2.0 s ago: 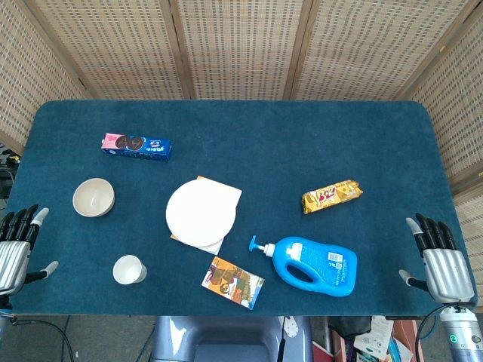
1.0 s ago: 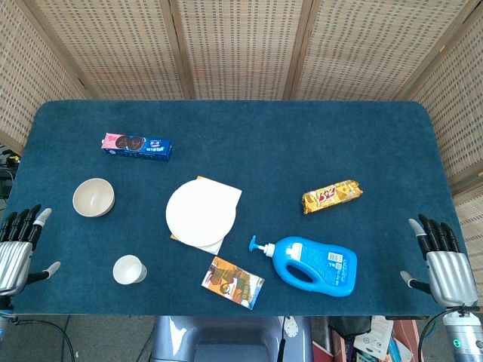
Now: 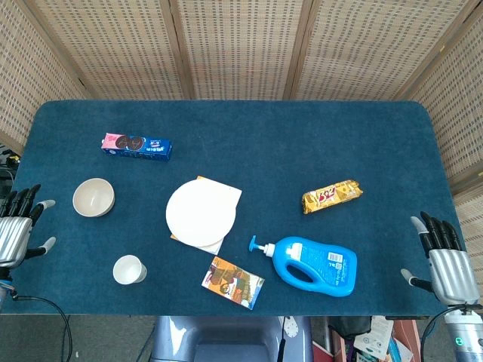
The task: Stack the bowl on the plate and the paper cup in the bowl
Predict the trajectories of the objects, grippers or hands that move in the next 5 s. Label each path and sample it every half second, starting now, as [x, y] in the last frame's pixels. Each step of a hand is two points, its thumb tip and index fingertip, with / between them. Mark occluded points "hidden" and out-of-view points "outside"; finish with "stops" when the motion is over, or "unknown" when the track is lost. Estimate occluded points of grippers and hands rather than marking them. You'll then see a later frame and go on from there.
beige bowl: [94, 198] [94, 198] [94, 198] [93, 198] [89, 200] [98, 193] [129, 183] [174, 188] [195, 201] [201, 205] [197, 203]
left robot hand: [54, 238]/[54, 203] [53, 222]/[57, 206] [72, 217]/[74, 201] [78, 220]/[80, 203] [82, 218]/[84, 206] [87, 209]/[89, 201] [117, 199]/[119, 193] [162, 205]/[165, 198] [183, 214]/[186, 208] [190, 216]/[193, 210] [186, 216]/[191, 206]
right robot hand: [402, 270]/[412, 217] [405, 269]/[416, 216] [408, 268]/[420, 216] [409, 268]/[424, 215] [410, 268]/[425, 215] [409, 268]/[425, 215] [414, 267]/[432, 214] [419, 266]/[439, 213] [421, 265]/[443, 213] stops

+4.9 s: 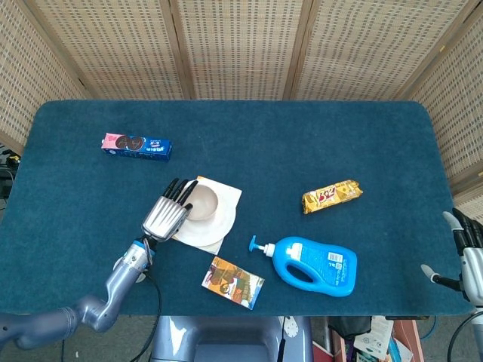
white paper cup: [129, 270] [129, 270] [129, 270] [129, 270] [129, 270] [129, 270] [130, 269] [133, 261] [138, 230] [158, 202] [180, 198]
left robot hand: [187, 213]/[191, 207] [183, 225]/[193, 200] [155, 230]/[167, 198] [115, 269]/[125, 242] [106, 289]/[115, 267] [109, 295]/[118, 277] [118, 284]/[124, 271] [121, 277]/[128, 263] [128, 246]/[134, 229] [150, 217]/[156, 198] [172, 215]/[180, 195]
right robot hand: [423, 265]/[445, 213] [423, 265]/[445, 213] [423, 265]/[445, 212] [420, 266]/[442, 213] [419, 267]/[440, 213] [420, 266]/[441, 213] [420, 266]/[442, 213] [421, 266]/[443, 213] [422, 267]/[445, 213] [425, 266]/[450, 213] [430, 265]/[457, 213]

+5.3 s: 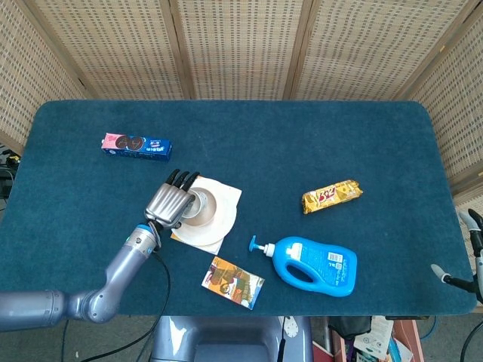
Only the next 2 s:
left robot hand: [181, 222]/[192, 201] [185, 225]/[196, 205] [183, 226]/[197, 198] [174, 223]/[187, 184] [147, 229]/[154, 176]
right robot hand: [432, 265]/[460, 213] [435, 265]/[464, 213] [436, 265]/[466, 213] [431, 265]/[459, 213] [421, 265]/[443, 213]

